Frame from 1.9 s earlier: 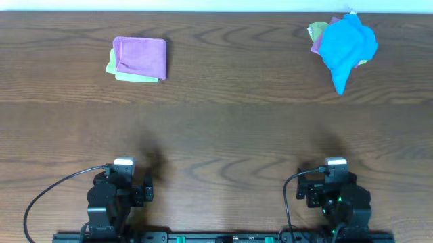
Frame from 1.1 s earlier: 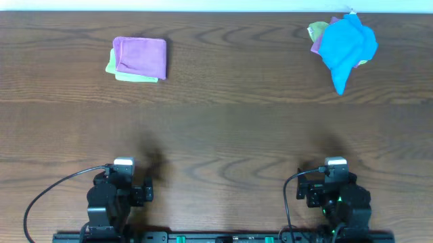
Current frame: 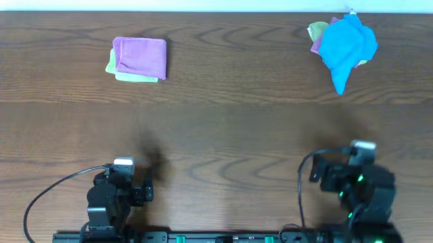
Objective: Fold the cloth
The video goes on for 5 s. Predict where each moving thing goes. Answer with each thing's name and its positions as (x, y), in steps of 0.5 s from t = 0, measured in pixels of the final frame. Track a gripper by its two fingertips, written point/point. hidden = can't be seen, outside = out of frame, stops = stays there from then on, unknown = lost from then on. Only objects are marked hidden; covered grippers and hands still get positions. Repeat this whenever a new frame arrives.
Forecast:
blue cloth: (346, 48) (346, 48) (346, 48) (346, 48) (346, 48) (346, 48) (342, 53) (333, 71) (262, 125) (219, 114) (239, 117)
robot's right gripper: (316, 153)/(352, 158) (346, 85)/(384, 97) (354, 59)/(387, 70) (354, 42)/(386, 52) (343, 50)/(365, 57) (350, 55)/(353, 56) (344, 58)/(344, 58) (323, 52)/(323, 52) (264, 100)/(264, 100) (223, 83)/(223, 83) (280, 81)/(315, 74)

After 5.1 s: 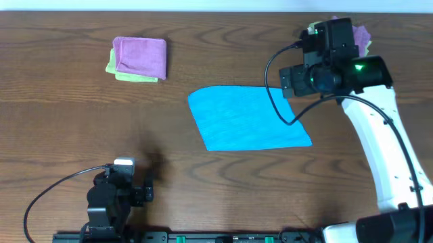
blue cloth: (246, 119) (246, 119) (246, 119) (246, 119) (246, 119) (246, 119) (248, 118) (247, 116) (242, 113) stops
robot's left gripper: (117, 167)/(150, 170) (142, 155)/(170, 161) (161, 135)/(182, 131) (172, 140)/(185, 120) (193, 139)/(205, 118) (206, 145)/(219, 124) (220, 127)/(220, 127) (213, 118)/(213, 118) (203, 98)/(204, 95) (195, 95)/(197, 86) (225, 86)/(230, 76)
robot's right gripper: (283, 82)/(319, 75) (294, 98)/(324, 99) (295, 103)/(322, 106) (295, 102)/(321, 105) (295, 102)/(321, 105) (295, 102)/(321, 105) (295, 103)/(322, 106) (294, 119)/(321, 123) (292, 123)/(319, 127) stops

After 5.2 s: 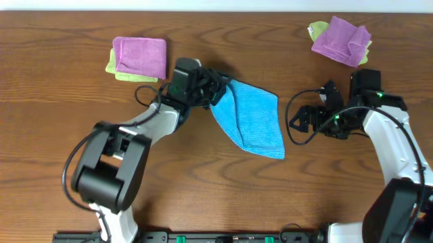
blue cloth: (245, 114) (244, 114) (242, 114) (246, 119) (248, 122) (249, 123) (249, 123) (248, 123) (246, 125) (242, 129) (237, 133)
robot's left gripper: (227, 88)/(232, 78) (220, 94)/(232, 74) (201, 95)/(213, 78) (204, 108)/(220, 95) (203, 117)/(218, 107) (204, 123)/(221, 114) (213, 127)/(227, 122) (220, 128)/(220, 128) (210, 142)/(210, 142) (203, 154)/(204, 154) (200, 164)/(201, 164)
robot's right gripper: (291, 124)/(317, 129) (291, 124)/(317, 129) (291, 126)/(317, 131) (291, 125)/(317, 131) (291, 125)/(317, 131) (291, 125)/(317, 131) (291, 125)/(317, 131) (292, 128)/(319, 134) (289, 147)/(315, 153) (281, 152)/(304, 159) (277, 155)/(295, 162)

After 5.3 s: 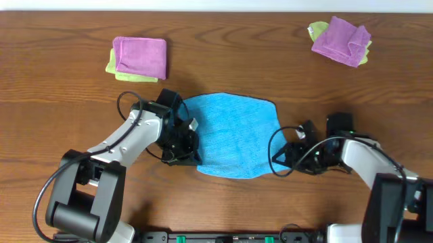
blue cloth: (234, 136) (236, 107) (238, 78) (240, 49) (235, 76) (231, 104) (227, 126) (227, 122) (227, 119) (226, 115) (225, 112)
robot's left gripper: (201, 164)/(202, 164) (206, 154)/(207, 153) (213, 79)/(213, 79) (194, 46)/(194, 45) (193, 85)/(194, 85) (188, 121)/(189, 121) (188, 159)/(188, 159) (192, 163)/(193, 163) (194, 132)/(195, 132) (189, 116)/(189, 115) (182, 114)/(182, 114)
robot's right gripper: (273, 160)/(286, 164) (275, 145)/(275, 145) (276, 70)/(276, 70) (279, 25)/(279, 25) (273, 67)/(273, 67) (270, 104)/(270, 104) (270, 142)/(270, 142) (267, 136)/(267, 136) (263, 105)/(263, 105) (261, 101)/(261, 101) (261, 95)/(261, 95)

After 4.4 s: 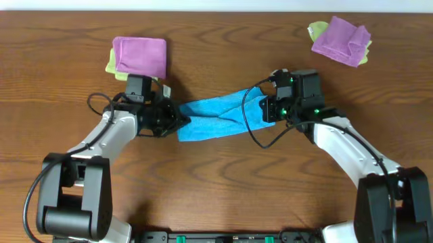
blue cloth: (227, 116) (225, 112) (222, 112) (222, 112) (222, 112) (222, 112) (222, 112) (223, 112) (222, 110) (221, 107) (221, 106)
robot's left gripper: (189, 119)/(190, 119) (183, 114)/(183, 114) (177, 116)/(177, 116) (170, 114)/(170, 114) (168, 104)/(168, 104) (171, 97)/(177, 94) (192, 116)/(192, 115) stops
robot's right gripper: (260, 103)/(260, 103) (261, 94)/(261, 94) (258, 96)/(258, 96) (255, 96)/(260, 95) (246, 106)/(271, 105) (254, 104)/(281, 112) (257, 110)/(280, 123) (253, 111)/(272, 126) (246, 103)/(260, 115) (248, 98)/(256, 103) (256, 100)/(256, 100)

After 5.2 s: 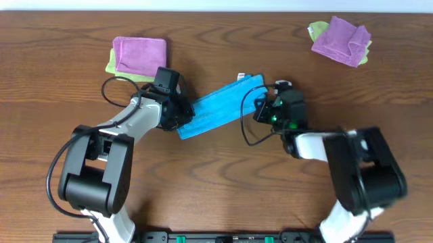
blue cloth: (221, 107) (218, 109) (212, 113) (205, 116) (200, 118) stops
robot's left gripper: (191, 118)/(191, 118) (191, 118)/(191, 118) (191, 118)/(192, 118) (183, 113)/(183, 113) (170, 119)/(171, 118) (154, 118)/(155, 118) (150, 118)/(150, 118) (150, 118)/(151, 118) (146, 119)/(169, 108) (159, 128)/(182, 111) (172, 144)/(191, 125)
robot's right gripper: (256, 101)/(256, 101) (239, 94)/(239, 94) (218, 106)/(218, 106) (214, 108)/(214, 108) (200, 109)/(200, 109) (188, 121)/(188, 121) (181, 134)/(186, 130) (165, 141)/(186, 122) (205, 109)/(233, 97) (271, 123)/(303, 118) (290, 158)/(317, 159)

